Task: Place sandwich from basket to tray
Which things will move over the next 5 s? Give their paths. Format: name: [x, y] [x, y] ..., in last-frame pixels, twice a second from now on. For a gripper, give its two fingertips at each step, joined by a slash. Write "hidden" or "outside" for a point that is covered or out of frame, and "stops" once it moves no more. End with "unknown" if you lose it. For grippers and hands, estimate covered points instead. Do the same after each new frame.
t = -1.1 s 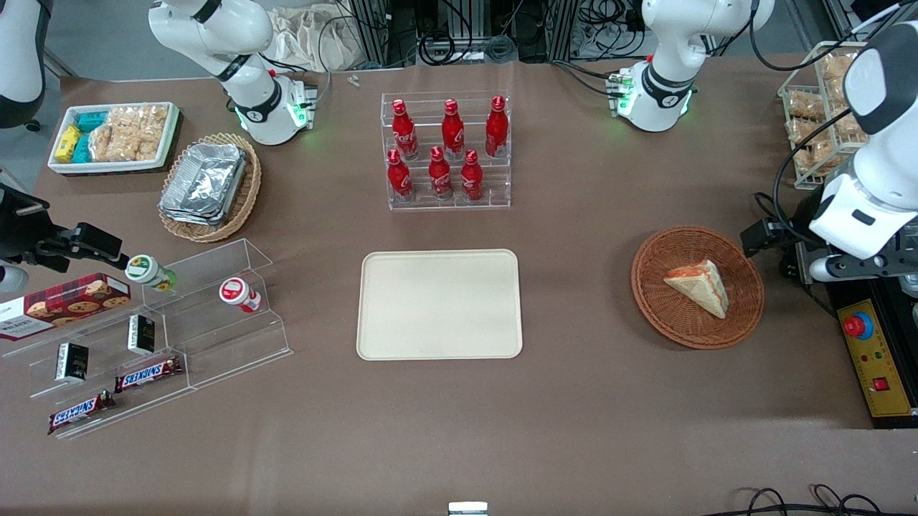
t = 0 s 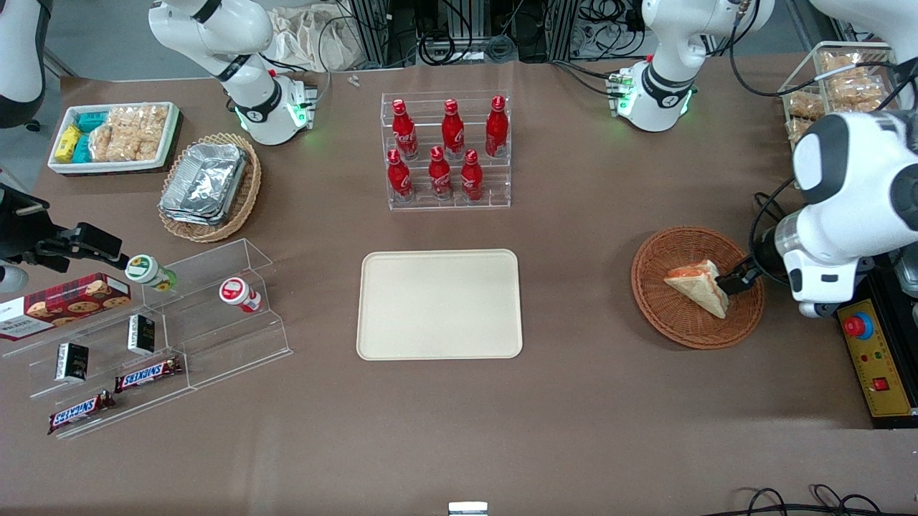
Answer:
triangular sandwich: [701, 287] [701, 287] [701, 287] [701, 287] [701, 287] [704, 286] [718, 279] [757, 266] [698, 264] [576, 287] [501, 310]
gripper: [722, 285]/[752, 252] [707, 292]/[729, 259] [703, 288]/[723, 256] [704, 288]/[722, 256] [700, 291]/[717, 260] [701, 286]/[709, 273] [716, 277]/[721, 270] [770, 259]/[779, 255] [711, 248]/[722, 247] [567, 265]/[576, 264] [493, 301]/[501, 300]

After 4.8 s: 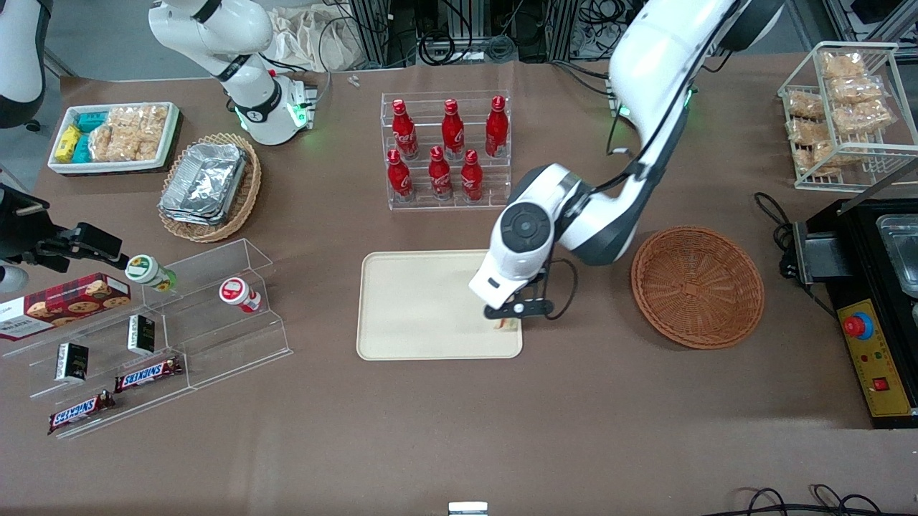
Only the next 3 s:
gripper: [506, 286]/[515, 285] [494, 307]/[502, 306] [494, 309]/[503, 308] [480, 312]/[515, 310] [514, 334]/[556, 327] [606, 318]/[655, 305] [726, 282]/[784, 278]

